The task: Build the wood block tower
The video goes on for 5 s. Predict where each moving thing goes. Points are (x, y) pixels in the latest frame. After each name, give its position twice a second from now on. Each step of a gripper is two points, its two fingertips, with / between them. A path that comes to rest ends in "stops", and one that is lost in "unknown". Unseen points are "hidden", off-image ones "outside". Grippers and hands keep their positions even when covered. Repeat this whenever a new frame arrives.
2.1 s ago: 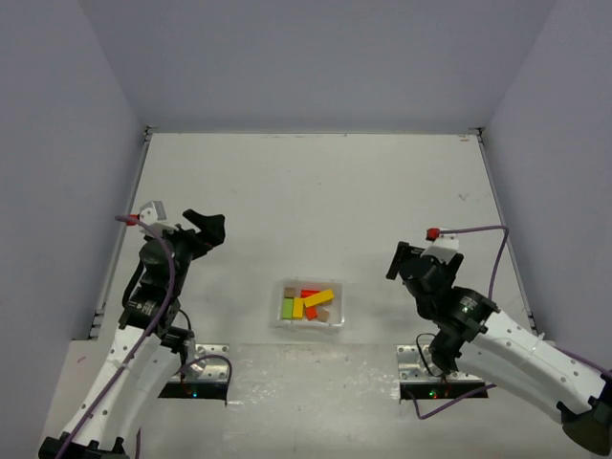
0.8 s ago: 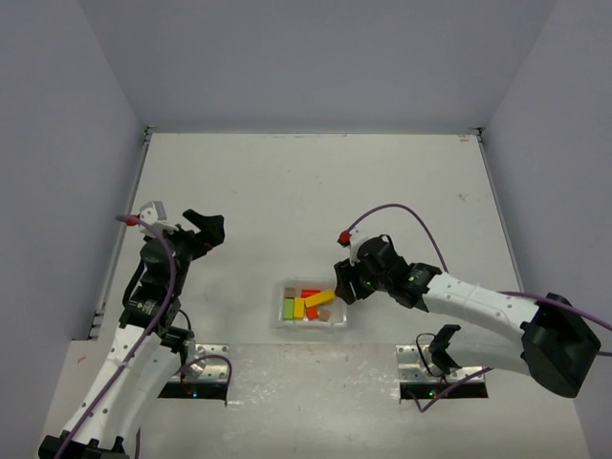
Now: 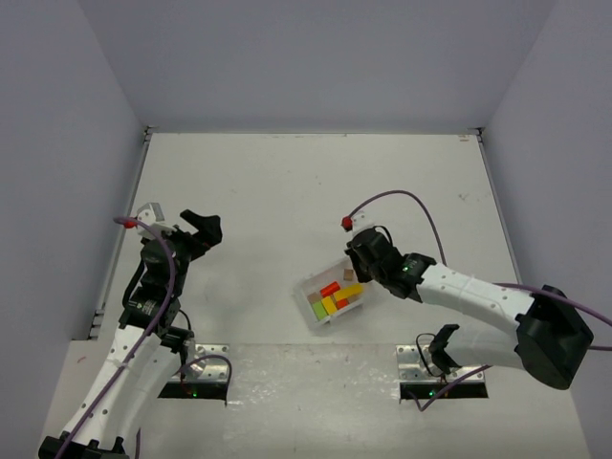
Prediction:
clear plastic bin: (332, 293) (337, 222) (344, 202) (350, 182) (343, 186) (358, 184) (398, 168) (365, 152) (368, 174) (376, 182) (377, 183)
long yellow block: (348, 292) (345, 217) hidden hidden (270, 262) (266, 265) (260, 270) stops
short yellow block: (329, 305) (338, 229) hidden hidden (330, 227) stops
green block: (319, 310) (331, 233) hidden (355, 188) (344, 206) (337, 217) stops
red cylinder block: (330, 289) (333, 214) hidden (354, 184) hidden hidden (283, 219) (288, 221) (298, 224) (306, 226) (317, 229)
small red cube: (341, 302) (347, 227) hidden hidden (286, 277) (277, 287) (261, 304) stops
plain wooden cube: (314, 297) (323, 222) hidden hidden hidden hidden (318, 211) stops
plain wooden cube: (353, 297) hidden hidden hidden (293, 339) (284, 336) (268, 330) stops
plain wooden cube: (348, 274) hidden hidden hidden hidden hidden (270, 223) stops
robot's left gripper: (189, 232)/(217, 218) (186, 234)/(213, 219) (183, 239)/(211, 222) (181, 240)/(209, 223) (179, 239)/(206, 222) (182, 241)/(210, 224) (191, 243)/(220, 228) (197, 228)/(226, 214) (199, 222)/(228, 209) (199, 221)/(228, 208) (200, 226)/(229, 212)
robot's right gripper: (355, 265)/(356, 265) (354, 191)/(355, 190) (354, 168)/(355, 167) (348, 163)/(349, 162) (325, 175)/(325, 174) (327, 182)/(327, 182) (394, 151)/(395, 151) (395, 131)/(397, 131) (394, 162)/(394, 162) (395, 168)/(419, 180) (403, 177)/(430, 190)

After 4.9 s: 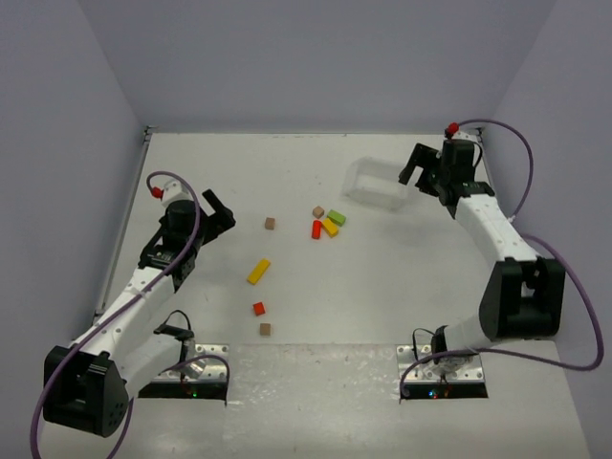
robot's left gripper: (200, 226)/(229, 212) (201, 231)/(229, 216) (203, 240)/(230, 225) (215, 266)/(243, 252) (235, 270)/(265, 265) (246, 271)/(272, 272) (255, 270)/(260, 270) (256, 266)/(262, 265) (246, 265)/(273, 264) (241, 235)/(274, 230) (234, 251)/(267, 245)
robot's right gripper: (402, 174)/(430, 187) (395, 237)/(419, 250) (392, 238)/(415, 251) (382, 244)/(403, 256) (372, 248)/(390, 258) (372, 249)/(389, 257) (371, 250)/(389, 258) (371, 251)/(389, 260) (371, 252)/(389, 261) (352, 262)/(377, 259) (333, 241)/(362, 233)

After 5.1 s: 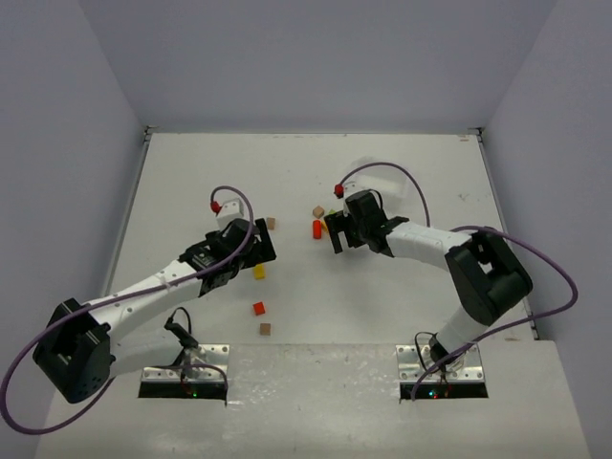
red cylinder block: (317, 229) (317, 229) (317, 229) (312, 229) (307, 229) (308, 229) (315, 229) (322, 229) (326, 229) stops
robot's left gripper: (239, 254)/(271, 248) (246, 259)/(276, 254) (253, 254)/(282, 248) (255, 251)/(284, 246) (237, 243)/(266, 232) (224, 266)/(253, 252) (219, 268)/(248, 253) (221, 270)/(249, 255) stops
robot's right gripper: (333, 242)/(361, 232) (324, 236)/(344, 228) (323, 234)/(336, 228) (324, 231)/(329, 229) (328, 229)/(334, 228) (312, 253)/(318, 250) (313, 257)/(319, 254) (331, 270)/(336, 268) (313, 271)/(319, 270) (302, 265)/(308, 264) (298, 269)/(306, 269)

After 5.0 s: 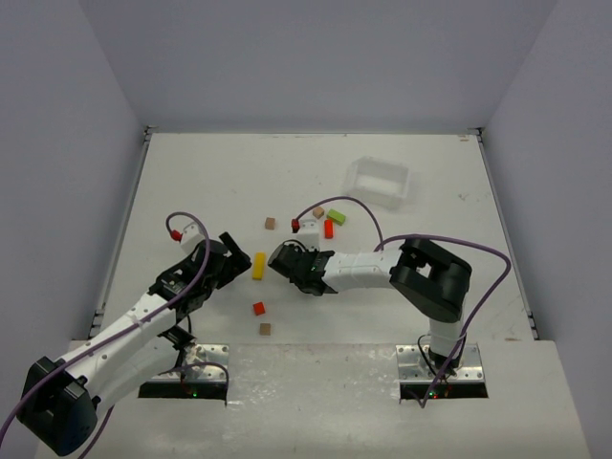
red cylinder block: (329, 229) (329, 229) hidden (329, 229) (327, 229) (314, 231) (302, 234) (291, 236) (283, 237) (276, 239) (272, 239)
robot's left gripper: (220, 274)/(247, 258) (218, 274)/(246, 258) (217, 274)/(245, 259) (217, 268)/(246, 255) (216, 267)/(245, 253) (215, 266)/(245, 253) (221, 266)/(249, 253) (229, 269)/(257, 257) stops
robot's right gripper: (298, 269)/(306, 269) (288, 270)/(309, 270) (308, 232)/(339, 225) (336, 236)/(354, 219) (335, 224)/(348, 212) (335, 219)/(339, 215) (341, 230)/(347, 228) (326, 255)/(332, 255) (325, 264)/(331, 264) stops

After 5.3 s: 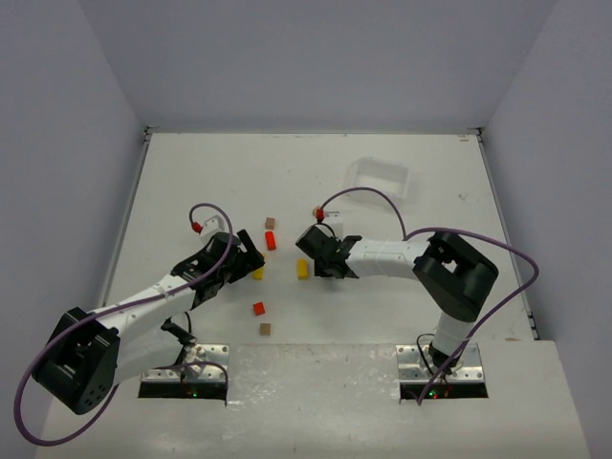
long yellow block: (258, 266) (258, 266) (258, 266) (258, 266) (258, 266) (265, 270) (288, 242) (355, 201) (339, 223) (315, 250) (313, 261)
red cylinder block: (270, 240) (263, 242) (258, 243) hidden hidden hidden hidden (255, 244) stops
robot's left gripper: (234, 270)/(261, 257) (234, 269)/(262, 258) (236, 271)/(264, 260) (243, 264)/(265, 259) (255, 260)/(271, 258) (266, 267)/(270, 267) (283, 242)/(288, 243) (356, 202)/(357, 208) (338, 229)/(339, 235) (320, 248)/(322, 253) (321, 257)/(322, 262)
robot's right gripper: (322, 268)/(329, 268) (319, 269)/(333, 270) (318, 270)/(335, 270) (323, 250)/(343, 251) (349, 260)/(369, 262) (358, 262)/(377, 265) (358, 258)/(389, 262) (383, 255)/(413, 266) (401, 261)/(431, 276) (406, 261)/(437, 275) (409, 261)/(441, 274)

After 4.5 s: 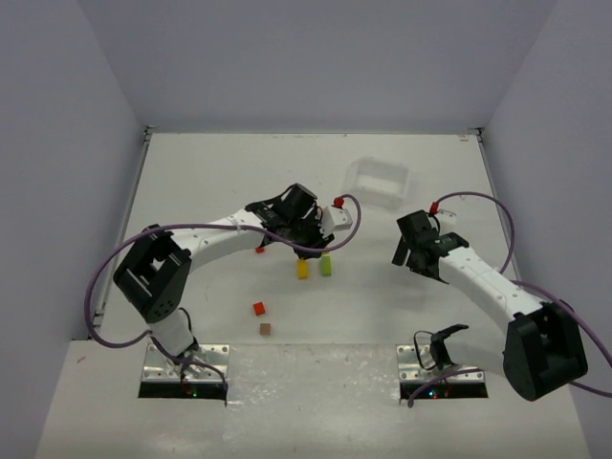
long yellow block: (315, 250) (313, 261) (313, 265) stops
robot's left gripper: (320, 248)/(321, 253) (321, 257)/(321, 262) (321, 262)/(321, 267) (321, 262)/(321, 267) (321, 262)/(322, 267) (321, 260)/(321, 271) (322, 249)/(323, 275) (341, 170)/(358, 201) (280, 186)/(315, 190) (234, 213)/(266, 208) (239, 211)/(270, 208)
robot's right gripper: (406, 261)/(437, 275) (409, 261)/(441, 274) (411, 258)/(442, 272) (411, 257)/(443, 272) (411, 257)/(443, 272) (411, 257)/(443, 271) (409, 258)/(441, 271) (405, 255)/(437, 269) (370, 248)/(402, 249) (316, 215)/(343, 204) (309, 206)/(323, 200)

